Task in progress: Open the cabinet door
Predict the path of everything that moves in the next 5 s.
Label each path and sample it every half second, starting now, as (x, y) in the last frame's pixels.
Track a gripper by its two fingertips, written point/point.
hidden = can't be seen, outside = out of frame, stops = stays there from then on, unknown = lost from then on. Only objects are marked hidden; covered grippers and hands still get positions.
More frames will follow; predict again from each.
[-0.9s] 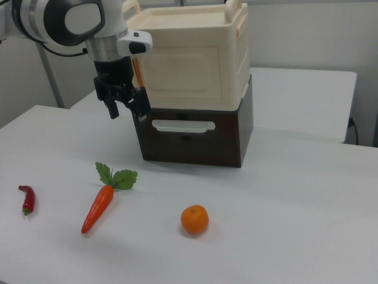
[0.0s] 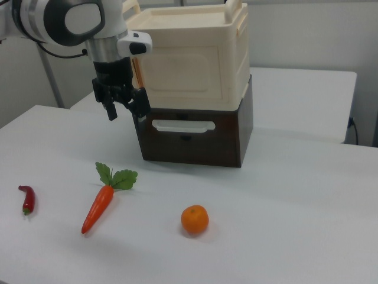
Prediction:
gripper: (141, 129)/(115, 119) (137, 132)/(111, 123) (143, 128)/(116, 121) (142, 96)/(114, 90) (137, 83)/(109, 78) (135, 78)/(110, 74) (140, 76)/(119, 74) (144, 77)/(130, 76) (140, 75)/(136, 75) (140, 76)/(136, 76) (136, 85)/(131, 85)

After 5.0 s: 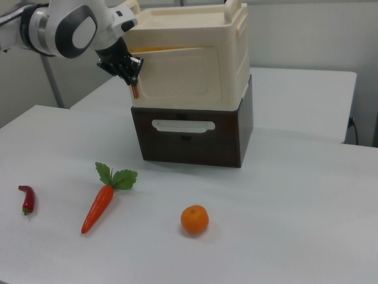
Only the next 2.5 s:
cream cabinet door with orange handle: (177, 76) (177, 84) (184, 89) (194, 94) (201, 97) (204, 97)
gripper: (136, 84)/(131, 83) (161, 116)/(136, 113) (171, 132)/(139, 126) (164, 136)/(133, 129) (141, 123)/(113, 118) (138, 122)/(111, 117)

